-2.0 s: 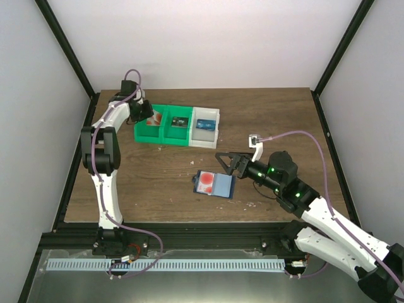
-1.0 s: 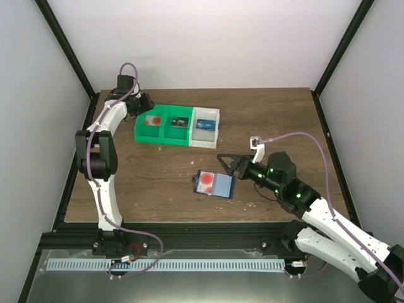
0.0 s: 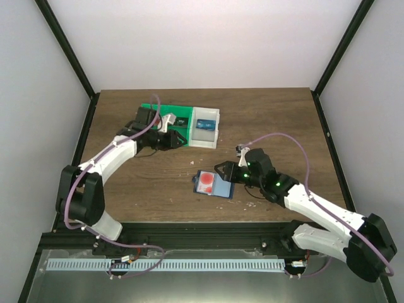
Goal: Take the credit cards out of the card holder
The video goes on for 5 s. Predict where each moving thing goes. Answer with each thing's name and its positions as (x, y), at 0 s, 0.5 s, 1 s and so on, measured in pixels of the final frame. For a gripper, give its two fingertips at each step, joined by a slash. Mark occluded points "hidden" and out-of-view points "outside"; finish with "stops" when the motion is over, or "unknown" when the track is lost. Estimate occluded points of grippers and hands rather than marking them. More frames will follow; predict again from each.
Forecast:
robot's left gripper: (183, 142)/(188, 141) (199, 171)/(203, 170) (198, 177)/(201, 177) (198, 184)/(202, 184) (200, 178)/(203, 178) stops
robot's right gripper: (216, 167)/(223, 168) (215, 175)/(220, 176) (214, 185)/(219, 186) (217, 182)/(221, 182) (215, 182)/(218, 182) (213, 181)/(215, 181) stops

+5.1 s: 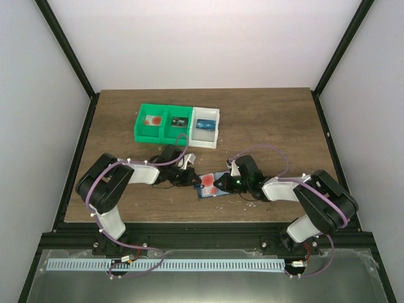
red and white card: (209, 184) (211, 183) (213, 182) (214, 182) (216, 181) (220, 176) (222, 169) (219, 162) (217, 164) (217, 162) (216, 157)
robot's left gripper: (202, 181)/(202, 181) (202, 181)/(202, 181) (203, 181)/(203, 181) (203, 180)/(203, 180) (203, 180)/(203, 180) (203, 179)/(203, 179) (202, 175)/(207, 175) (210, 172)/(213, 170) (212, 172)/(212, 172) (209, 170)/(209, 170) (210, 164)/(210, 164)
robot's right gripper: (215, 182)/(215, 182) (217, 182)/(217, 182) (218, 180)/(218, 180) (220, 180)/(220, 180) (222, 179)/(222, 179) (226, 175)/(226, 175) (229, 170)/(229, 170) (226, 162)/(226, 162) (223, 163)/(223, 163) (221, 166)/(223, 167) (221, 158)/(228, 156)

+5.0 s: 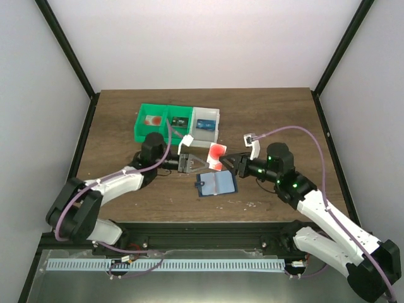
red and white card: (216, 157) (215, 165) (213, 177) (213, 176) (209, 163) (211, 140) (202, 138) (198, 138) (197, 138) (195, 138) (189, 134)
robot's left gripper: (210, 165)/(210, 165) (202, 178)/(202, 178) (204, 183)/(204, 183) (203, 181)/(203, 183) (189, 155)/(192, 160) (187, 153)/(190, 154) (186, 146)/(186, 145) (185, 145)/(185, 145) (186, 146)/(186, 145) (187, 145)/(187, 145) (182, 143)/(182, 143)
robot's right gripper: (221, 157)/(227, 155) (217, 159)/(229, 151) (214, 166)/(221, 160) (214, 166)/(214, 166) (214, 154)/(214, 154) (220, 133)/(220, 133) (212, 132)/(212, 132) (207, 133)/(207, 133) (207, 132)/(207, 132) (205, 133)/(205, 133) (207, 139)/(211, 143)

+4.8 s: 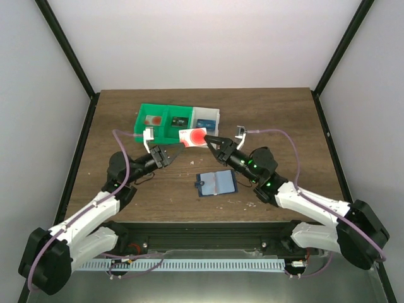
red and white card: (193, 138) (181, 128) (156, 128) (147, 119) (148, 115) (150, 114) (151, 117) (152, 117) stops
robot's left gripper: (184, 144)/(184, 144) (173, 133)/(173, 133) (150, 130)/(150, 130) (142, 119)/(142, 119) (143, 113)/(143, 113) (145, 111)/(145, 111) (146, 114)/(148, 114) (149, 114)/(151, 113) (145, 113)/(149, 111) (144, 112)/(149, 110) (143, 105)/(148, 102)
robot's right gripper: (206, 136)/(207, 140) (215, 151)/(224, 151) (221, 161)/(233, 157) (222, 164)/(234, 158) (221, 165)/(233, 160) (219, 163)/(231, 161) (225, 160)/(237, 158) (229, 160)/(241, 158) (231, 160)/(244, 161) stops

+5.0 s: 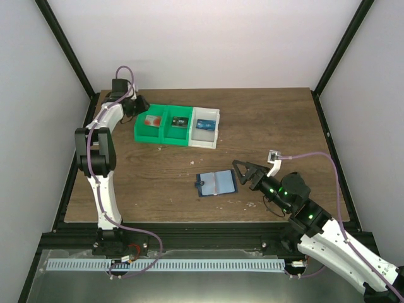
robot's left gripper: (143, 105)/(148, 102) (139, 102)/(154, 96) (155, 127)/(170, 123) (178, 152)/(190, 151) (188, 167)/(196, 166) (189, 176)/(199, 171) (194, 176)/(200, 172) (197, 177)/(203, 173) (198, 178)/(205, 174) (200, 178)/(206, 175) (205, 180)/(210, 176)
robot's right gripper: (234, 161)/(246, 162) (230, 165)/(244, 166) (227, 166)/(246, 169) (218, 178)/(228, 178) (212, 182)/(219, 182) (212, 184)/(218, 184) (215, 185)/(215, 185) (214, 187)/(214, 187) stops

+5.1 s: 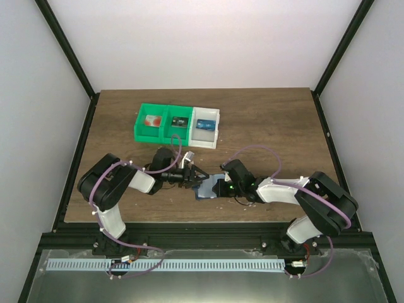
robot's left gripper: (206, 179)/(210, 176) (203, 177)/(210, 174) (199, 178)/(208, 176) (201, 178)/(209, 176) (203, 178)/(209, 175) (205, 177)/(211, 174) (209, 180)/(214, 176) (205, 181)/(212, 178) (209, 180)/(215, 177) (215, 178)/(221, 175) (198, 172)/(206, 169)
robot's right gripper: (213, 188)/(214, 188) (214, 188)/(214, 188) (214, 187)/(214, 187) (214, 187)/(214, 187) (214, 187)/(214, 187) (214, 187)/(215, 187) (218, 177)/(221, 177) (229, 177)/(233, 177) (229, 185)/(233, 186) (226, 187)/(229, 187) (226, 183)/(231, 184)

